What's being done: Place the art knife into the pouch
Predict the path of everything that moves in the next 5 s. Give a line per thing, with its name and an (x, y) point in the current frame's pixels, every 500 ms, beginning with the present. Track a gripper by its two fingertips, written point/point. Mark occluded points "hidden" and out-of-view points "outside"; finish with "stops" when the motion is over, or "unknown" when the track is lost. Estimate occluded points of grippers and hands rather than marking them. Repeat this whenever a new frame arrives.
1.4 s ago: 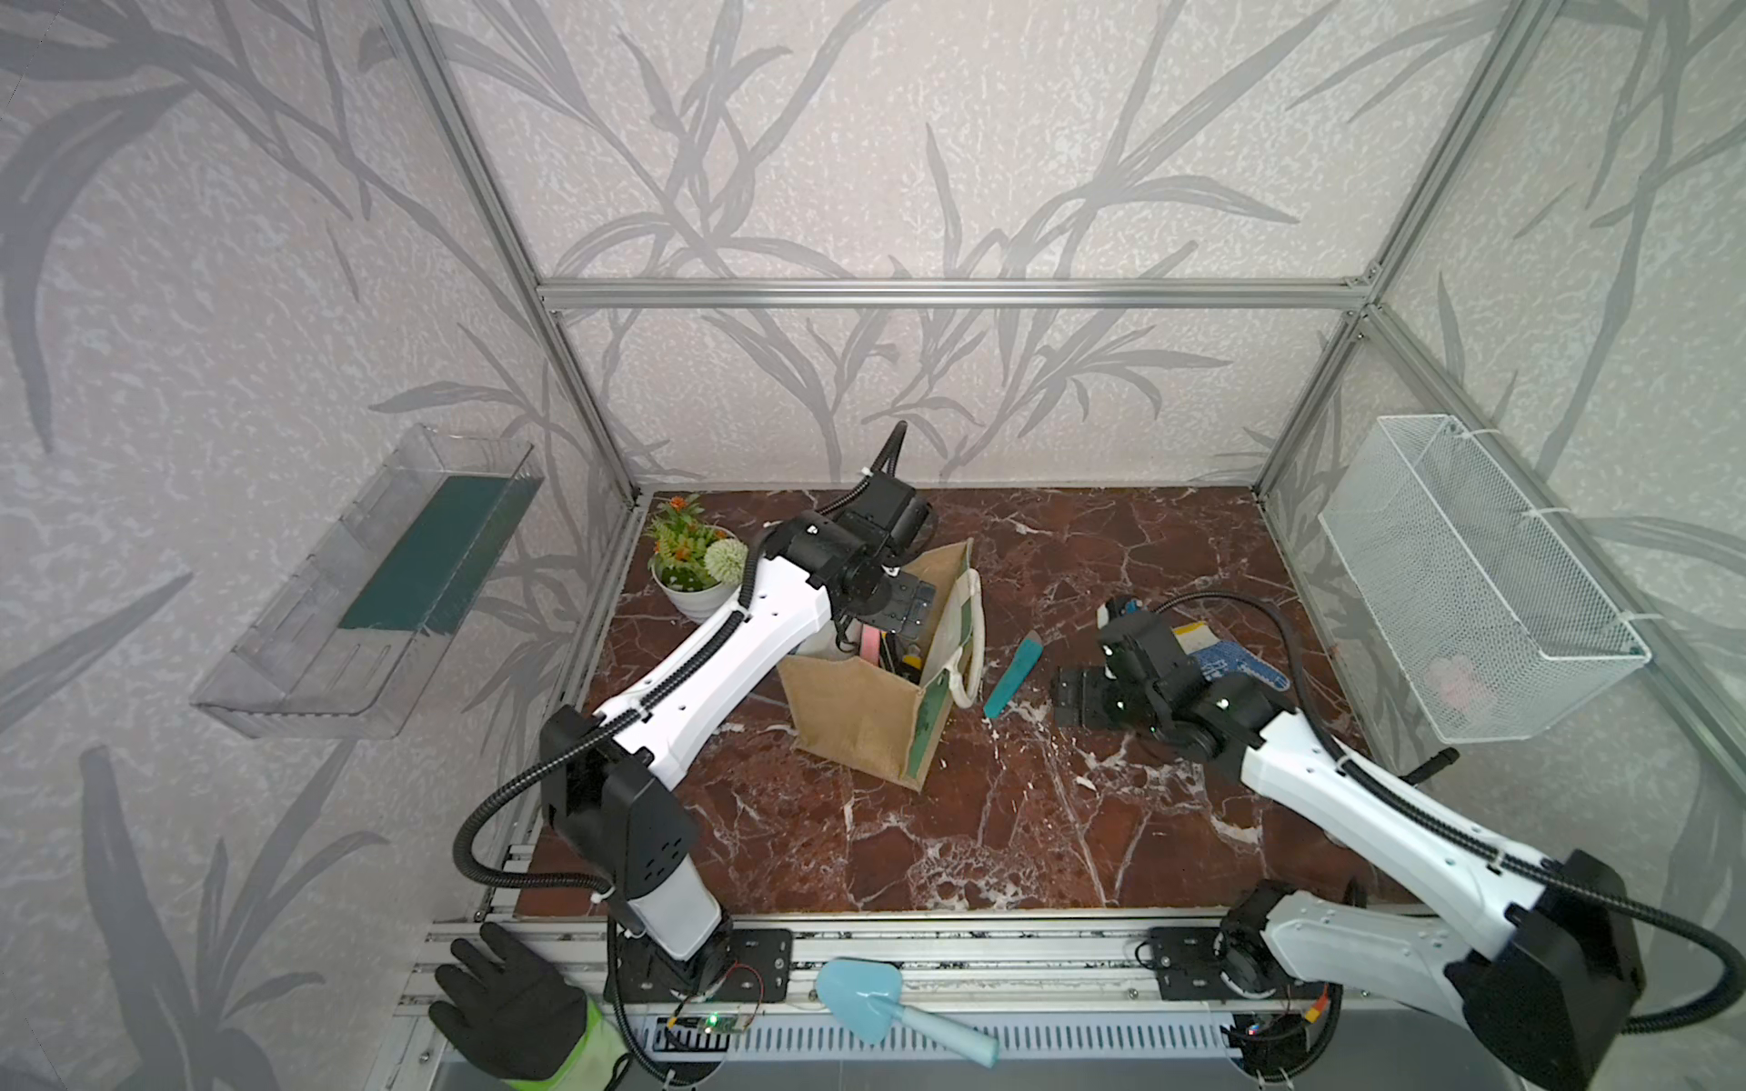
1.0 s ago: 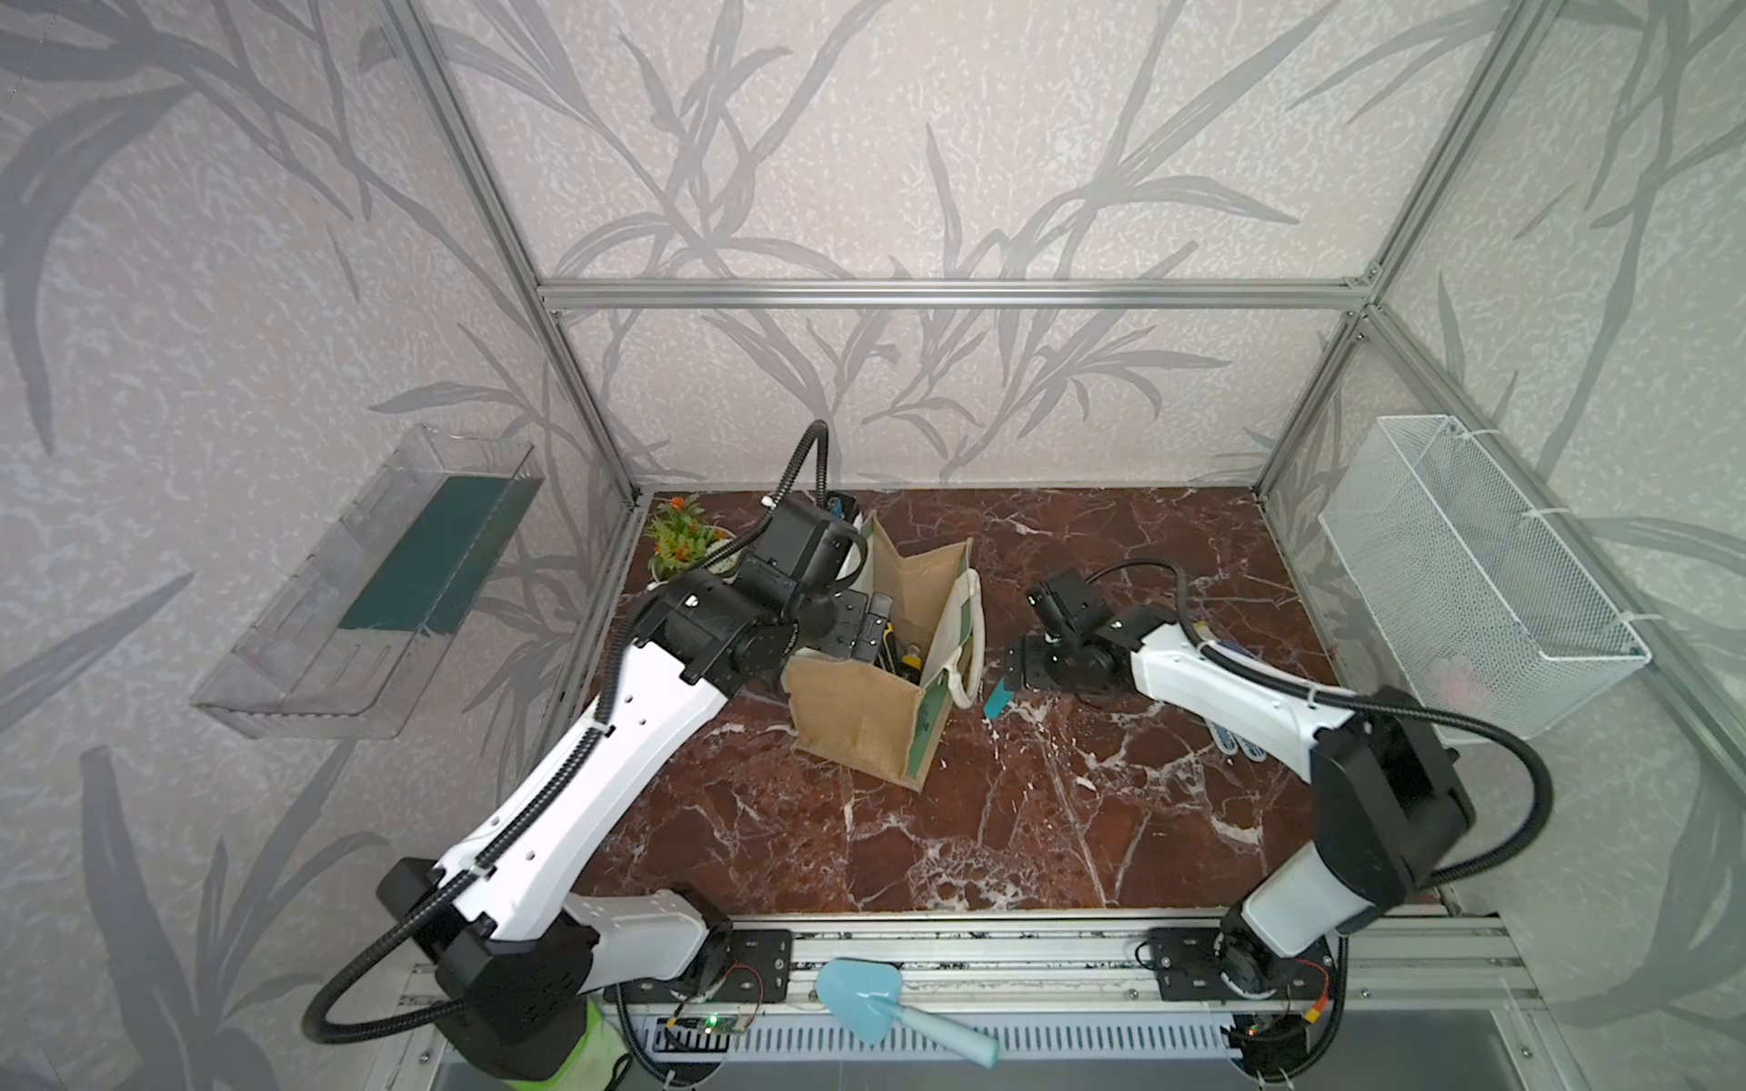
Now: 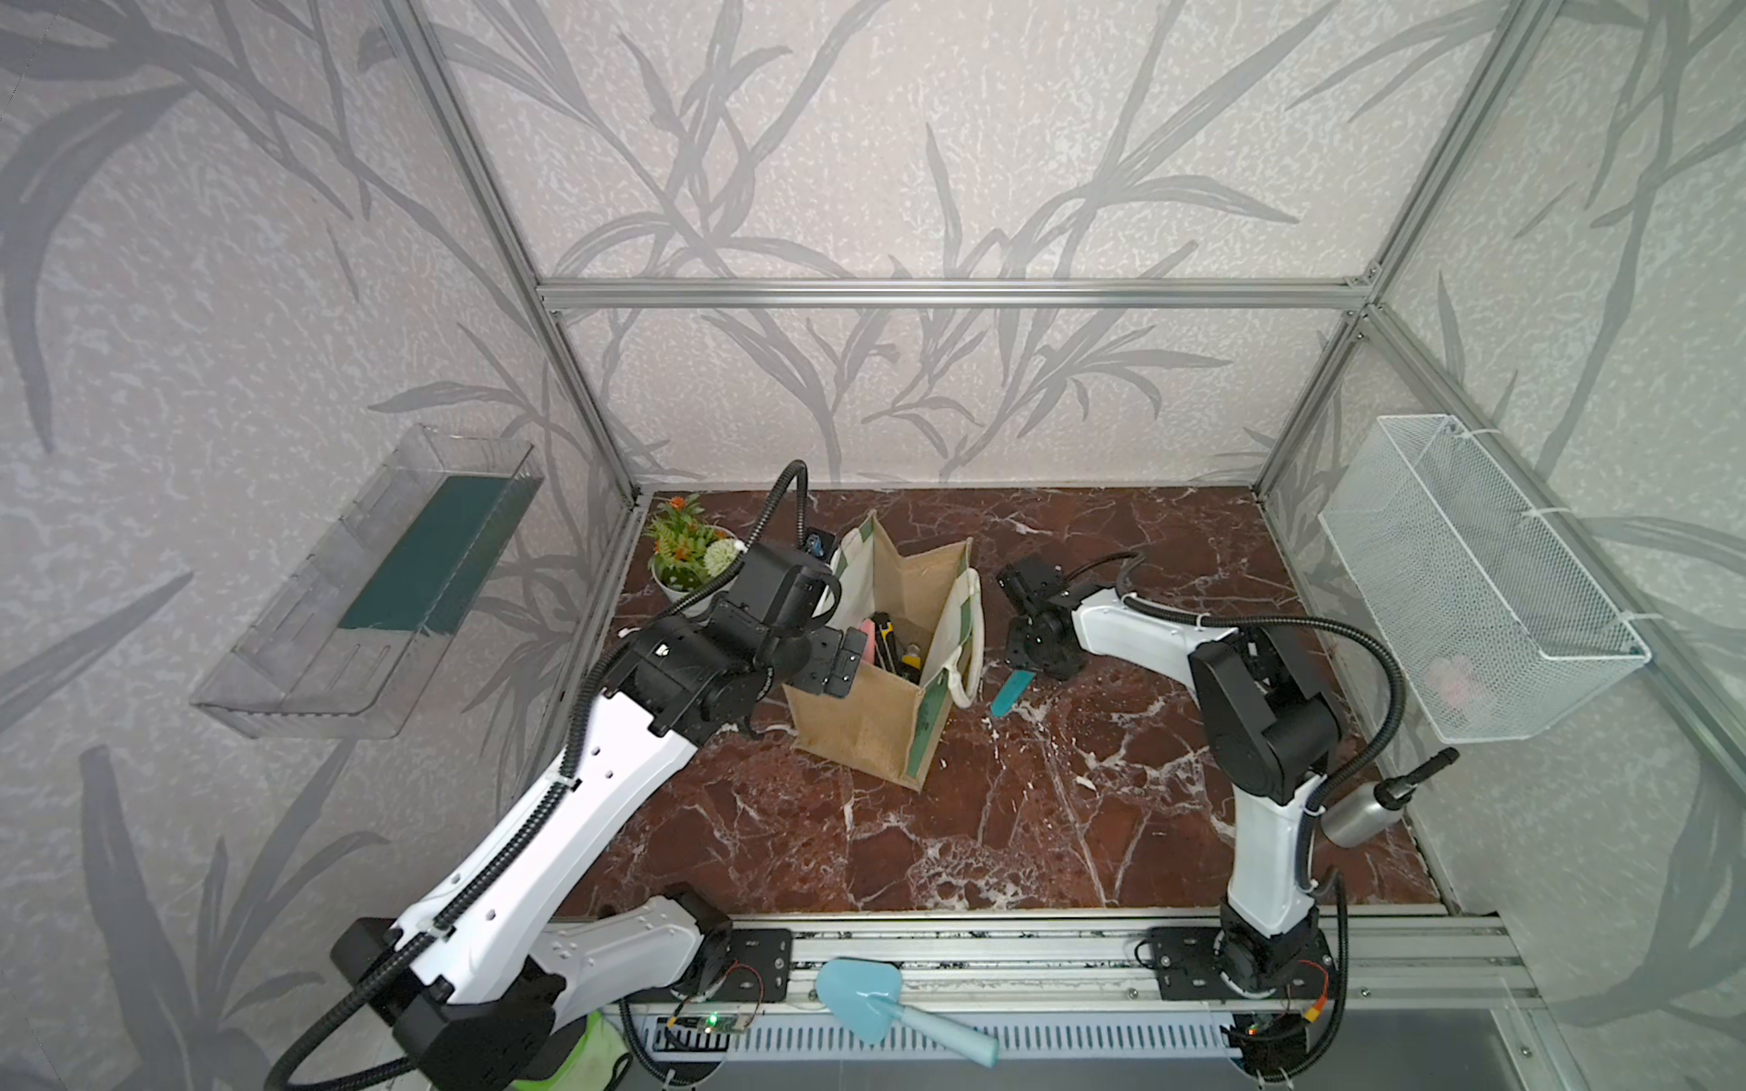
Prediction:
teal art knife: (1020, 682) (1029, 676) (1029, 676) (1038, 639) (996, 625) (919, 625) hidden hidden hidden hidden hidden
robot's left gripper: (773, 616)/(851, 644) (772, 616)/(850, 645) (769, 616)/(847, 644) (764, 613)/(843, 642) (755, 613)/(833, 641) (747, 608)/(826, 634) (719, 609)/(803, 624) (637, 682)/(723, 661) (641, 700)/(716, 670) (624, 694)/(693, 663) (655, 661)/(721, 638)
robot's right gripper: (1019, 655)/(1047, 661) (1025, 651)/(1047, 656) (1020, 648)/(1041, 653) (1035, 607)/(1058, 612) (993, 532)/(1020, 531) (893, 551)/(918, 544) (898, 555)/(958, 539) (1046, 567)/(1120, 563) (1137, 593)/(1214, 608) (1175, 623)/(1252, 646) (1203, 668)/(1278, 697)

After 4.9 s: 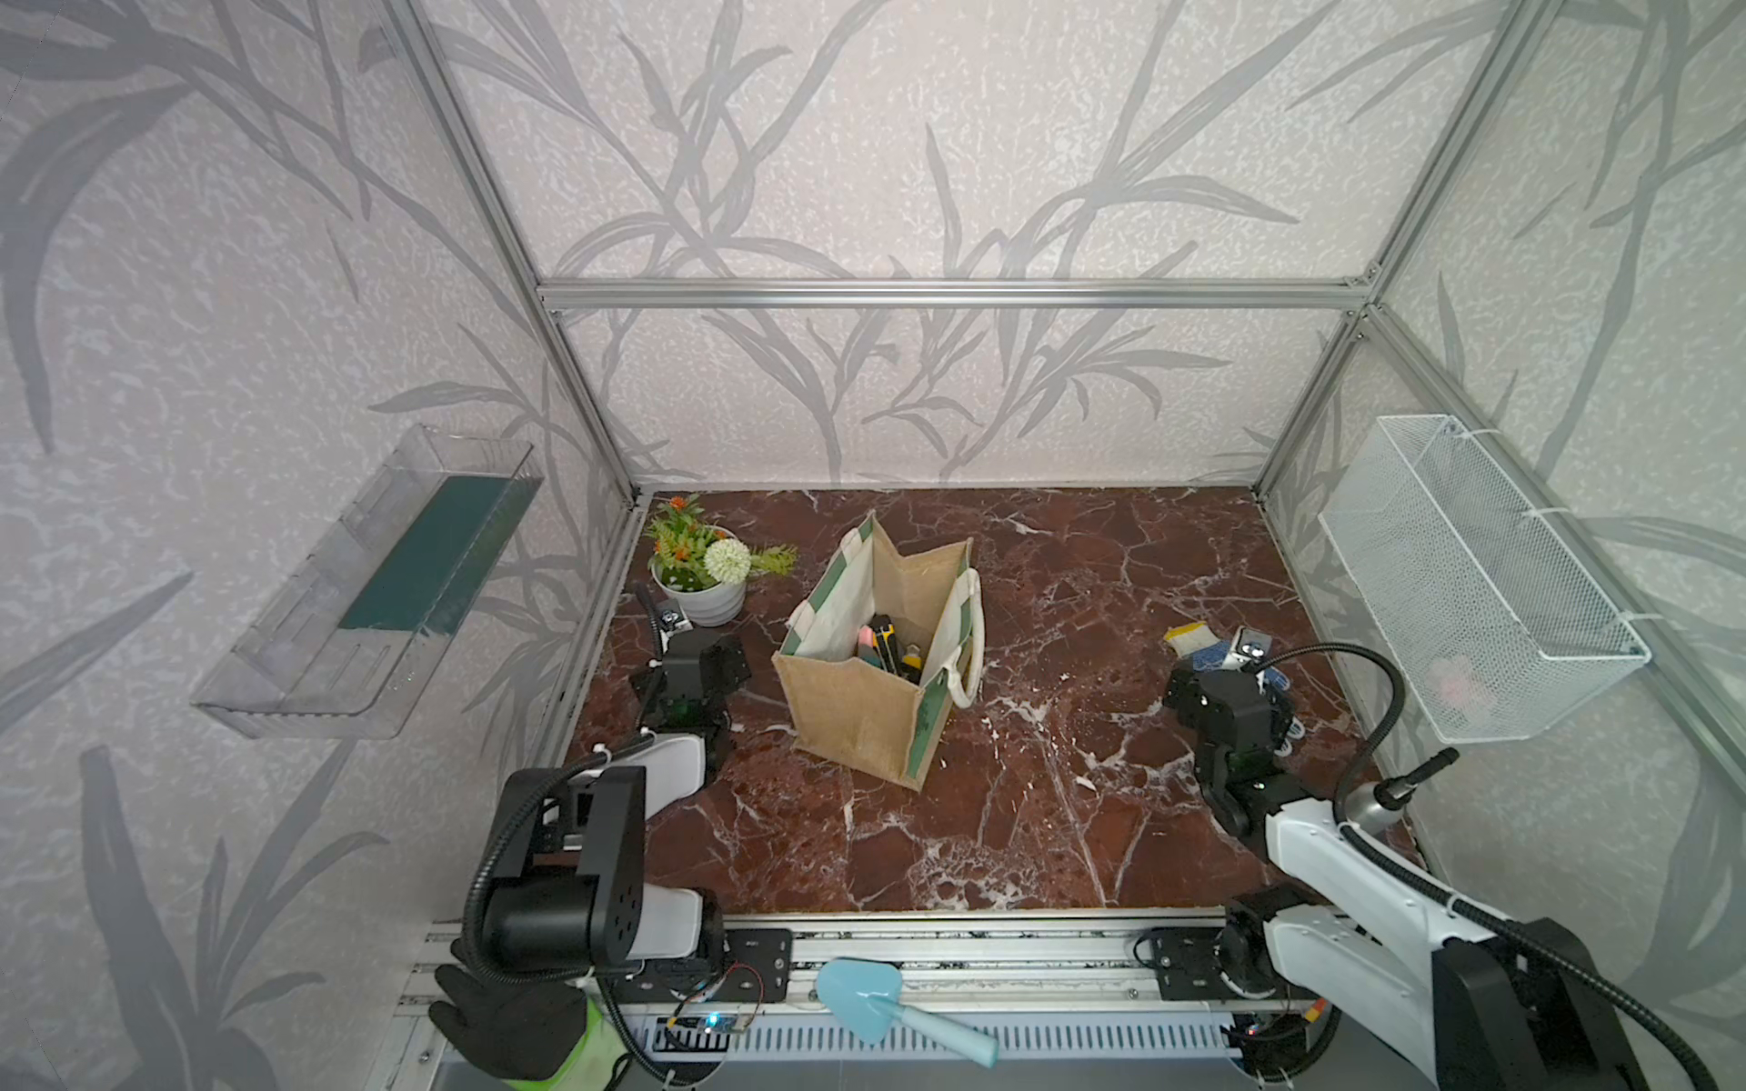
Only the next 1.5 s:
robot's right gripper: (1192, 660)/(1268, 686) (1173, 649)/(1245, 666) (1122, 641)/(1189, 636) (1120, 642)/(1186, 636)

